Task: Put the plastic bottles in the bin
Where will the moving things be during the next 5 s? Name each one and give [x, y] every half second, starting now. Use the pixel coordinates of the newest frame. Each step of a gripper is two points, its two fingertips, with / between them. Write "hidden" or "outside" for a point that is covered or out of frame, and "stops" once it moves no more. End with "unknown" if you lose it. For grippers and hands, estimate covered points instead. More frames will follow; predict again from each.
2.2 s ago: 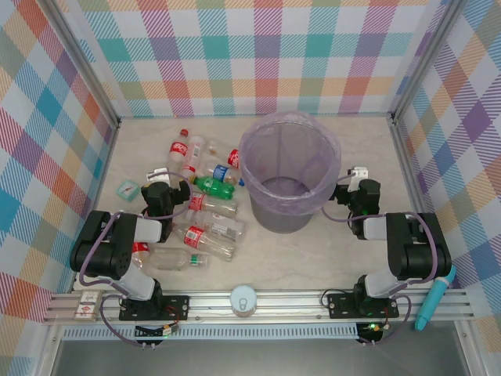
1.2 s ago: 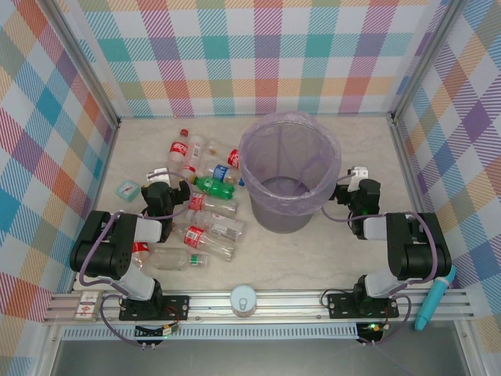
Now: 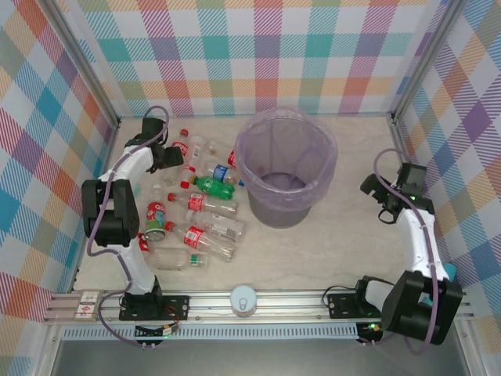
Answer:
clear cola bottle with red cap: [177, 155] [175, 135] [172, 115] [170, 96] [224, 117] [250, 125] [250, 125] [259, 108] [272, 125] [286, 142] [299, 158]
robot's left gripper: [156, 161]/[176, 159] [163, 167]/[180, 166] [168, 167]/[179, 166] [168, 124]/[181, 123] [217, 143]/[229, 147] [240, 150]/[251, 156] [239, 149]/[250, 155] [214, 140]/[242, 150] [129, 179]/[157, 173] [130, 210]/[154, 203] [108, 225]/[136, 210]
robot's right gripper: [372, 187]/[396, 203] [365, 162]/[386, 177] [362, 157]/[383, 170] [337, 128]/[358, 132] [257, 110]/[273, 106] [250, 101]/[269, 102] [254, 100]/[264, 102] [266, 84]/[275, 85] [315, 74]/[326, 75] [302, 130]/[313, 127] [299, 144]/[311, 141]

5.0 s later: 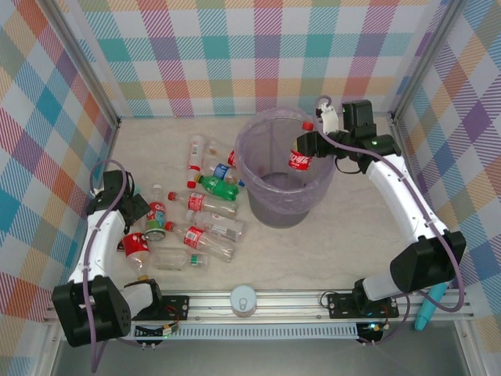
clear cola bottle with red cap: [299, 158] [296, 167] [292, 176] [290, 181] stops
large red-label bottle with yellow cap: [135, 242] [137, 241] [138, 240] [141, 235] [152, 216] [177, 180] [208, 148] [220, 148] [224, 143] [227, 138] [239, 118]
robot's left gripper: [108, 225]/[136, 210] [112, 226]/[137, 212] [119, 225]/[139, 214] [125, 212]/[140, 203] [129, 197]/[144, 189] [165, 142]/[180, 136] [195, 115]/[207, 112] [211, 115]/[221, 113] [213, 108]/[221, 105] [215, 103]/[224, 100] [175, 108]/[190, 98]
robot's right gripper: [299, 143]/[311, 141] [293, 146]/[313, 141] [302, 127]/[326, 118] [311, 129]/[337, 123] [321, 140]/[346, 135] [309, 148]/[329, 142] [273, 141]/[288, 133] [247, 133]/[259, 125] [222, 143]/[234, 132] [220, 139]/[231, 132] [227, 124]/[238, 117]

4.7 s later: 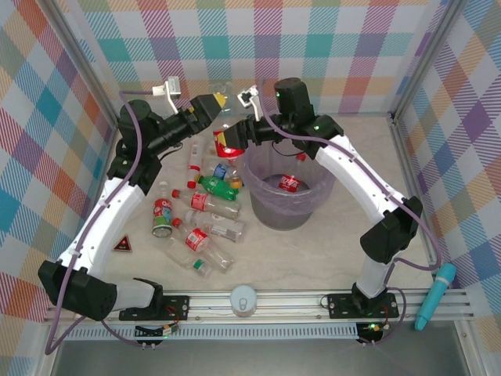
large red-label bottle with yellow cap: [228, 136] [247, 105] [262, 119] [278, 134] [292, 148] [299, 163] [305, 175] stops
robot's left gripper: [211, 103]/[223, 98] [169, 134]/[188, 121] [162, 175]/[187, 163] [149, 192]/[177, 183] [149, 205]/[176, 196] [148, 211]/[174, 199] [149, 216]/[172, 205] [154, 214]/[171, 207] [154, 197]/[170, 191] [149, 210]/[174, 201] [155, 215]/[174, 207]
robot's right gripper: [221, 137]/[231, 130] [237, 109]/[249, 102] [272, 96]/[287, 87] [282, 125]/[298, 120] [281, 149]/[299, 144] [283, 154]/[303, 148] [294, 148]/[316, 140] [312, 157]/[337, 148] [313, 163]/[339, 156] [312, 164]/[339, 157] [306, 164]/[332, 158]

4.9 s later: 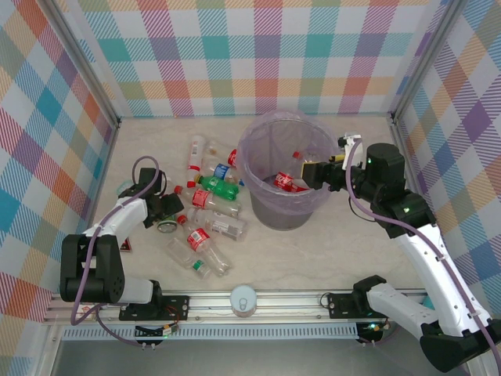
Qoo bottle with white cap: [167, 206] [166, 207] [186, 175] [215, 154] [248, 154] [264, 151] [276, 134] [288, 117] [295, 113] [296, 128] [290, 144]
robot's left gripper: [154, 215]/[175, 207] [156, 214]/[170, 209] [161, 184]/[174, 181] [207, 163]/[218, 164] [240, 163]/[249, 167] [246, 168]/[255, 173] [240, 165]/[254, 174] [206, 153]/[235, 162] [142, 205]/[170, 194] [157, 217]/[182, 208] [170, 200]/[194, 196]
robot's right gripper: [306, 164]/[332, 158] [302, 161]/[328, 156] [293, 152]/[316, 147] [267, 147]/[285, 141] [256, 143]/[273, 138] [253, 136]/[266, 132] [252, 134]/[261, 132] [263, 108]/[272, 105] [301, 86]/[314, 82] [299, 99]/[312, 95] [279, 132]/[291, 128]

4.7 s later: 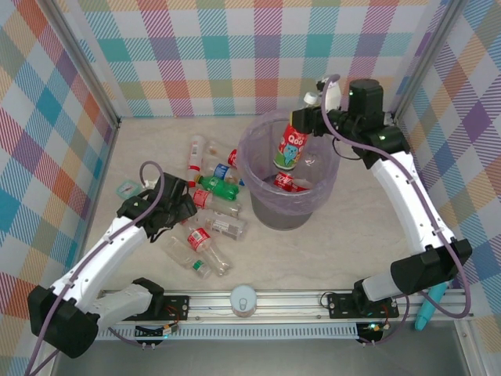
Qoo bottle with white cap: [296, 134] [287, 151] [277, 167] [272, 177] stops
white bottle with red cap: [195, 161] [195, 161] [195, 161] [195, 161] [193, 160] [192, 160] [188, 155] [187, 142] [216, 146] [247, 156] [259, 156]
robot's left gripper: [162, 212]/[186, 205] [171, 184]/[194, 180] [176, 162]/[198, 157] [180, 165]/[202, 162] [182, 170]/[202, 167] [185, 173]/[200, 172] [184, 168]/[193, 167] [179, 144]/[188, 143] [217, 166]/[224, 168] [246, 175]/[253, 178] [256, 174]/[262, 178]
robot's right gripper: [292, 115]/[304, 111] [278, 139]/[289, 135] [278, 146]/[297, 140] [291, 142]/[312, 134] [297, 151]/[318, 144] [300, 154]/[321, 148] [303, 159]/[324, 153] [299, 149]/[320, 144] [266, 137]/[285, 134] [259, 128]/[276, 126] [256, 128]/[269, 126]

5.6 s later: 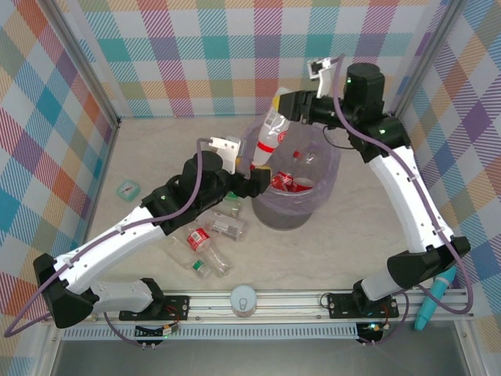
white bottle with red cap: [272, 128] [297, 97] [299, 121] [285, 158] [276, 167] [272, 169] [267, 169] [264, 169] stops
clear bottle with green neck band: [186, 256] [186, 256] [186, 256] [187, 255] [191, 248] [192, 246] [191, 249] [189, 247] [184, 218] [192, 167] [219, 134]
clear cola bottle with red cap: [233, 157] [233, 157] [233, 157] [233, 157] [235, 154] [240, 141] [247, 122] [251, 110] stops
clear bottle with blue label: hidden [226, 170] [226, 170] [226, 170] [227, 167] [230, 161] [234, 153] [236, 148] stops
green plastic bottle: [220, 186] hidden [220, 186] [220, 186] [221, 182] [224, 175] [228, 167] [230, 162] stops
clear cola bottle with red cap: [208, 201] [208, 201] [208, 201] [208, 201] [211, 196] [215, 189] [217, 180] stops
clear bottle with white label: [219, 224] [219, 224] [219, 224] [219, 224] [224, 218] [228, 214] stops
clear cola bottle with red cap: [204, 245] [204, 245] [204, 245] [205, 245] [211, 239] [216, 235] [219, 235] stops
robot's left gripper: [239, 156]/[267, 168] [189, 177]/[218, 178] [174, 225]/[201, 214] [170, 248]/[195, 236] [175, 241]/[199, 230] [179, 250]/[200, 240] [181, 248]/[200, 239] [183, 243]/[199, 236] [177, 221]/[192, 214] [184, 154]/[199, 149] [227, 120]/[241, 121]
robot's right gripper: [277, 100]/[287, 98] [305, 62]/[318, 60] [304, 92]/[316, 90] [281, 138]/[291, 135] [274, 146]/[283, 144] [268, 152]/[277, 149] [269, 158]/[284, 154] [281, 150]/[301, 144] [287, 151]/[306, 146] [298, 154]/[317, 152] [308, 138]/[327, 136]

